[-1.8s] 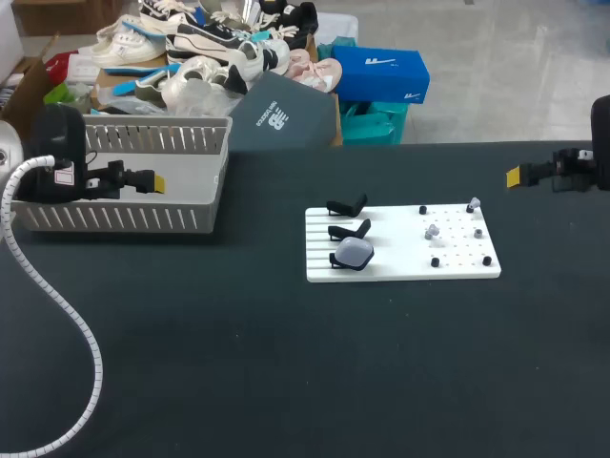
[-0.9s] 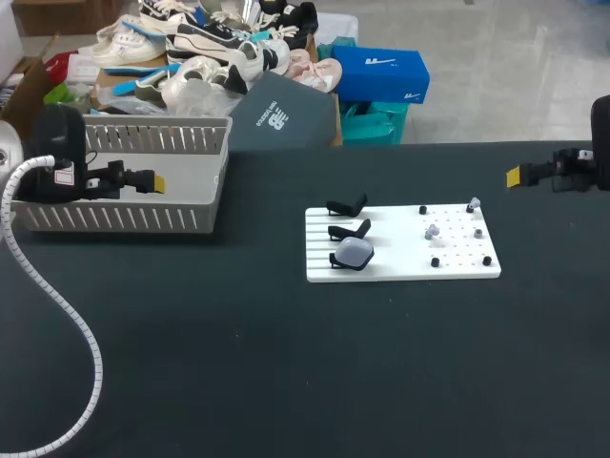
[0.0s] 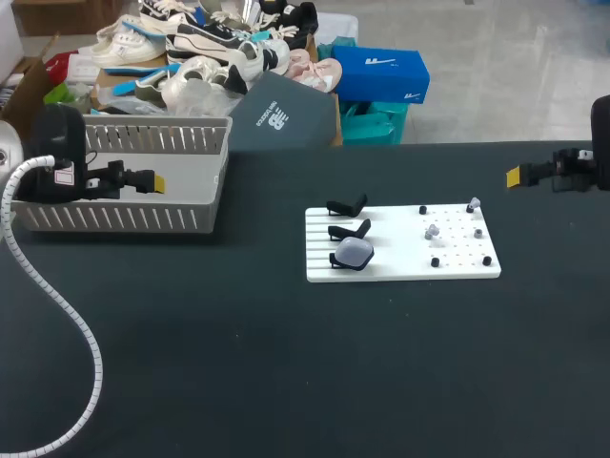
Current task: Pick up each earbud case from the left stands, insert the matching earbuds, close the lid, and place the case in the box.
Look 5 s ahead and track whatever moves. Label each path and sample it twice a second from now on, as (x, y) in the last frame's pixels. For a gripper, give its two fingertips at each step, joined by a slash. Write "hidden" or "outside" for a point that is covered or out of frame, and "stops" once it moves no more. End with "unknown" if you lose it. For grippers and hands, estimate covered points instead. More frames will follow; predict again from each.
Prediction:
robot's left gripper: (119, 193)/(162, 187) (130, 192)/(173, 190) (177, 195)/(209, 217) (228, 222)/(236, 265) (275, 222)/(276, 267) (301, 229)/(302, 274) (326, 227)/(327, 270) (330, 227)/(334, 267) (337, 233)/(342, 271) (340, 238)/(346, 271) (345, 245)/(349, 268)

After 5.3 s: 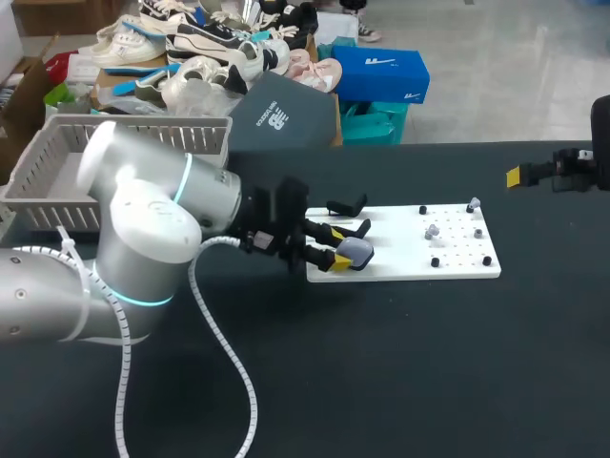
lavender earbud case: (354, 253) (354, 253) (354, 253) (350, 242) (346, 232) (338, 229) (330, 229) (345, 221) (372, 210) (378, 208) (378, 207)
robot's left gripper: (346, 247)/(348, 265) (349, 248)/(351, 264) (347, 249)/(350, 264) (348, 251)/(350, 262) (342, 239)/(345, 249) (328, 230)/(334, 240) (322, 234)/(326, 246) (340, 218)/(343, 230) (369, 207)/(372, 219) stops
robot's right gripper: (511, 182)/(553, 185) (511, 182)/(553, 185) (511, 182)/(553, 185) (511, 182)/(553, 185) (511, 182)/(553, 185) (511, 182)/(553, 185) (494, 191)/(535, 189) (439, 199)/(478, 189) (389, 215)/(425, 201) (383, 213)/(417, 201) (389, 215)/(423, 203)

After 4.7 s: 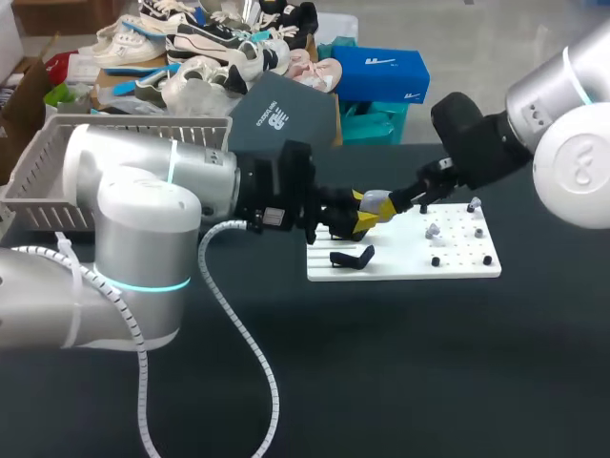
lavender earbud case: (376, 206) (378, 208) (378, 213) (380, 217) (390, 216) (400, 211) stops
robot's left gripper: (373, 208)/(376, 220) (374, 209)/(377, 221) (374, 219)/(377, 231) (375, 221)/(377, 235) (387, 219)/(390, 234) (396, 214)/(399, 229) stops
robot's right gripper: (386, 214)/(420, 202) (392, 215)/(425, 203) (395, 214)/(428, 202) (406, 215)/(442, 202) (444, 229)/(482, 216) (454, 228)/(493, 216) (453, 227)/(495, 216) (474, 228)/(516, 214) (473, 228)/(517, 213) (473, 227)/(517, 211) (481, 223)/(529, 209)

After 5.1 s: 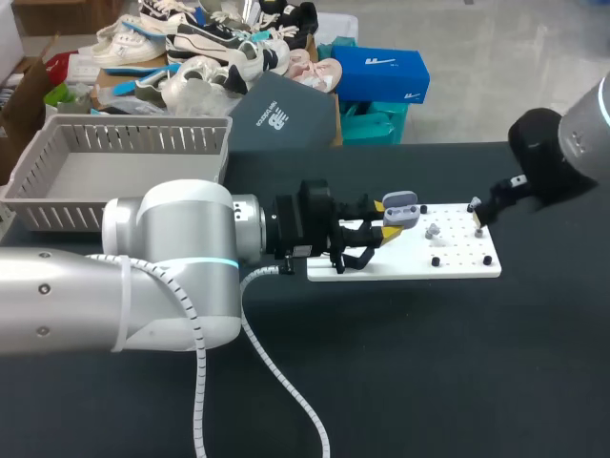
robot's right gripper: (482, 223)/(531, 207) (476, 215)/(525, 195) (465, 216)/(511, 195) (471, 215)/(506, 195) (472, 215)/(497, 201) (472, 214)/(492, 201) (468, 212)/(486, 200) (469, 212)/(487, 203) (469, 211)/(484, 203) (472, 211)/(484, 205) (475, 208)/(481, 205)

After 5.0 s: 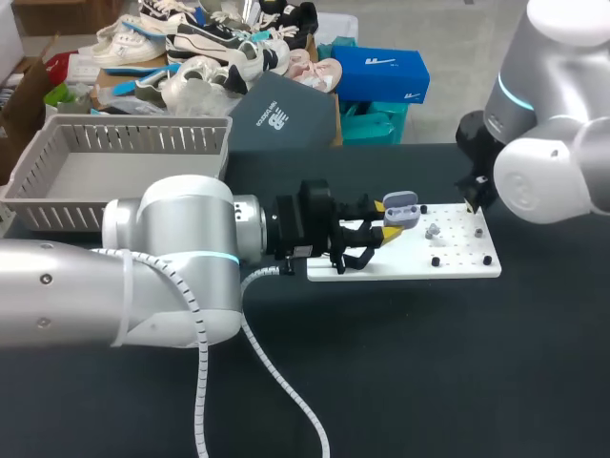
lavender earbud: hidden hidden hidden hidden hidden hidden (464, 238) (428, 219) (412, 209) (404, 208) (407, 209)
robot's right gripper: (475, 208)/(481, 205) (476, 199)/(483, 196) (487, 204)/(494, 200) (488, 206)/(496, 202) (512, 233)/(522, 233) (506, 258)/(517, 262) (465, 233)/(475, 238) (424, 211)/(435, 215) (409, 203)/(419, 206) stops

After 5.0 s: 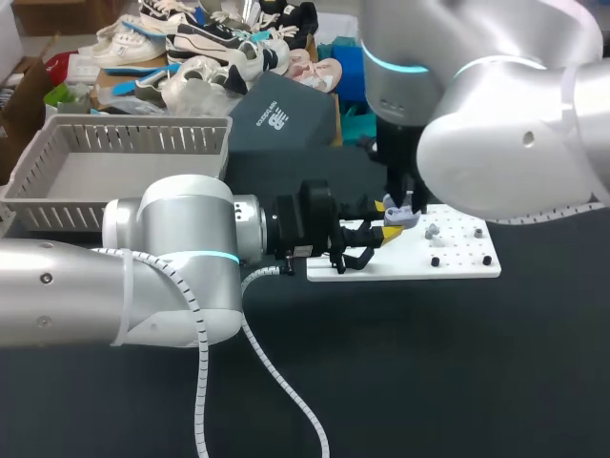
lavender earbud case: (401, 211) (401, 211) (401, 211) (401, 211) (401, 211) (401, 211) (401, 211) (401, 211) (386, 201) (371, 193) (357, 189)
lavender earbud: (407, 209) (409, 211) (409, 211) (408, 212) (408, 212) (408, 212) hidden (409, 211) (394, 202) (379, 194) (366, 190)
robot's left gripper: (396, 215)/(400, 229) (396, 215)/(400, 229) (396, 215)/(400, 229) (396, 215)/(400, 229) (396, 215)/(400, 229) (396, 215)/(400, 229) (396, 215)/(400, 229) (396, 215)/(400, 229) (396, 214)/(400, 228) (363, 197)/(366, 212) (352, 191)/(355, 205)
robot's right gripper: (407, 206)/(417, 210) (410, 208)/(419, 212) (409, 208)/(419, 211) (408, 210)/(418, 213) (404, 213)/(419, 219) (392, 217)/(415, 224) (434, 266)/(462, 274) (458, 259)/(485, 268) (450, 246)/(473, 256) (442, 243)/(464, 251) (436, 235)/(456, 243)

